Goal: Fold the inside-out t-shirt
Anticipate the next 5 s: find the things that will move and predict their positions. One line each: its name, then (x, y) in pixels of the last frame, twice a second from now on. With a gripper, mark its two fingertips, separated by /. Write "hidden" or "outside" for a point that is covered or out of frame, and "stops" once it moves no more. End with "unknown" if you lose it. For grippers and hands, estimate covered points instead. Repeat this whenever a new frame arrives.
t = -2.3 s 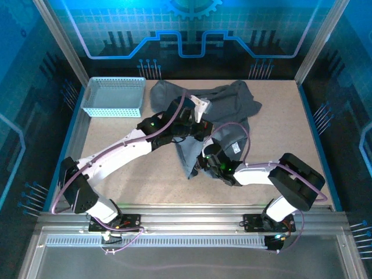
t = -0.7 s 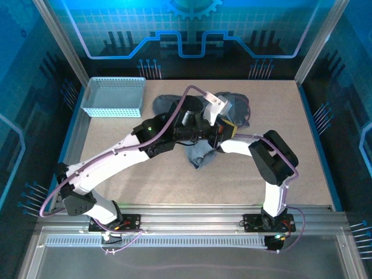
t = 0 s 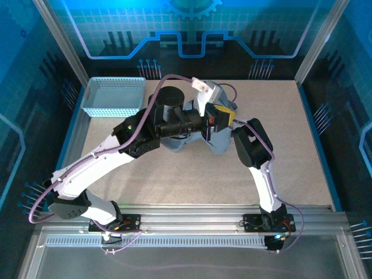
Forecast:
grey t-shirt: (201, 122) (199, 122) (201, 132) (204, 142) (203, 147) (204, 144) (207, 143) (210, 156) (210, 156) (208, 141) (209, 144)
robot's left gripper: (234, 114)/(234, 114) (231, 110)/(231, 111) (223, 102)/(223, 102) (176, 90)/(176, 90) (172, 125)/(172, 125) (156, 133)/(157, 133) (151, 138)/(161, 137) (204, 138)/(219, 141) (223, 138)/(225, 139) (193, 99)/(194, 99) (160, 124)/(160, 124)
robot's right gripper: (200, 125)/(218, 126) (206, 127)/(211, 127) (210, 133)/(210, 133) (207, 134)/(207, 134) (204, 133)/(205, 133) (230, 116)/(230, 116) (227, 133)/(228, 133) (235, 163)/(235, 163) (238, 163)/(238, 163) (253, 136)/(253, 136) (257, 146)/(257, 146)

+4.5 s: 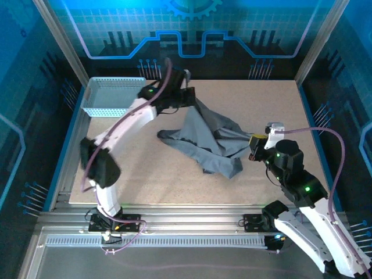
grey t-shirt: (208, 141) (209, 144) (209, 148) (209, 149) (209, 148) (208, 148) (205, 151) (204, 152) (204, 152) (204, 151) (211, 137)
robot's left gripper: (193, 99)/(193, 99) (160, 126)/(160, 126) (174, 137)/(188, 139) (194, 146)/(206, 153) (196, 138)/(196, 139) (184, 146)/(185, 147) (169, 176)/(169, 176) (169, 175)/(169, 175) (169, 175)/(169, 175) (169, 172)/(169, 172) (183, 110)/(184, 110)
robot's right gripper: (253, 136)/(254, 136) (256, 147)/(257, 147) (248, 162)/(249, 162) (246, 160)/(247, 160) (246, 161)/(246, 161) (238, 153)/(248, 154) (212, 148)/(224, 146) (195, 148)/(207, 144) (198, 150)/(203, 148) (204, 144)/(204, 144) (257, 91)/(258, 91)

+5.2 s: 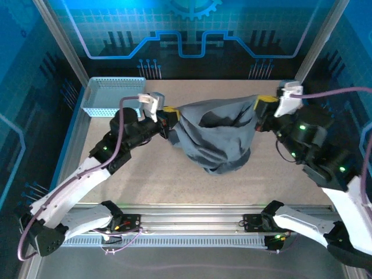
grey t-shirt: (214, 130) (209, 143) (206, 151) (206, 151) (195, 157) (194, 158) (194, 158) (206, 152) (214, 152) (213, 159) (210, 160)
robot's left gripper: (178, 109)/(179, 110) (149, 143)/(160, 142) (169, 149)/(181, 147) (190, 149)/(199, 148) (174, 154)/(174, 154) (177, 146)/(177, 146) (176, 147)/(176, 147) (189, 116)/(189, 116) (181, 108)/(182, 109) (170, 137)/(172, 137) (169, 138)/(171, 138)
robot's right gripper: (258, 98)/(259, 98) (196, 140)/(197, 140) (216, 127)/(228, 126) (225, 145)/(237, 146) (203, 165)/(213, 164) (195, 147)/(205, 145) (197, 150)/(198, 150) (220, 127)/(221, 127) (214, 125)/(214, 125) (197, 142)/(205, 139) (187, 135)/(196, 132)

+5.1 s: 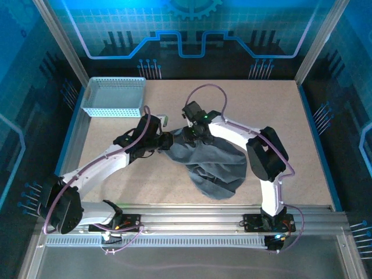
robot's left gripper: (169, 138)/(171, 138) (173, 144)/(180, 142) (184, 145)/(193, 141) (186, 139)/(197, 137) (191, 133)/(191, 133) (189, 138)/(189, 138) (188, 140)/(188, 140) (186, 139)/(187, 139) (184, 138)/(185, 138) stops
robot's right gripper: (187, 136)/(196, 133) (190, 124)/(190, 124) (191, 133)/(191, 133) (199, 138)/(200, 138) (201, 139)/(201, 139) (210, 127)/(211, 127) (201, 135)/(211, 131) (198, 148)/(204, 146) (209, 152)/(209, 152) (212, 155)/(217, 154) (199, 154)/(205, 151)

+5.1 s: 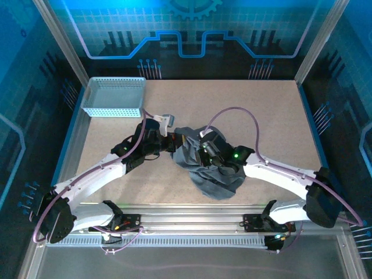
robot's left gripper: (183, 138)/(183, 138) (183, 138)/(183, 138) (182, 131)/(182, 131) (187, 149)/(195, 151) (194, 155)/(203, 160) (200, 151)/(200, 151) (203, 145)/(204, 146) (201, 139)/(201, 139) (201, 142)/(201, 142) (194, 136)/(195, 136) (194, 150)/(204, 155)
robot's right gripper: (199, 154)/(205, 152) (201, 150)/(202, 150) (208, 148)/(208, 147) (217, 161)/(217, 161) (217, 161)/(217, 161) (217, 161)/(217, 161) (220, 145)/(224, 145) (213, 149)/(219, 146) (207, 150)/(210, 149) (211, 147)/(211, 146) (213, 145)/(213, 145)

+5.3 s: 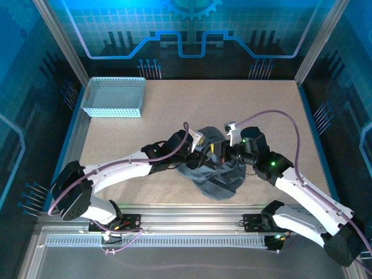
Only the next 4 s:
robot's left gripper: (197, 153)/(205, 157) (205, 151)/(205, 151) (205, 148)/(205, 148) (203, 146)/(203, 146) (204, 148)/(204, 148) (205, 147)/(205, 147) (205, 148)/(205, 148) (197, 143)/(203, 146) (176, 141)/(191, 143)
robot's right gripper: (213, 145)/(213, 145) (215, 145)/(215, 145) (220, 141)/(222, 141) (213, 152)/(220, 148) (207, 153)/(214, 149) (208, 150)/(216, 147) (209, 146)/(211, 145) (224, 147)/(224, 147) (240, 155)/(241, 155)

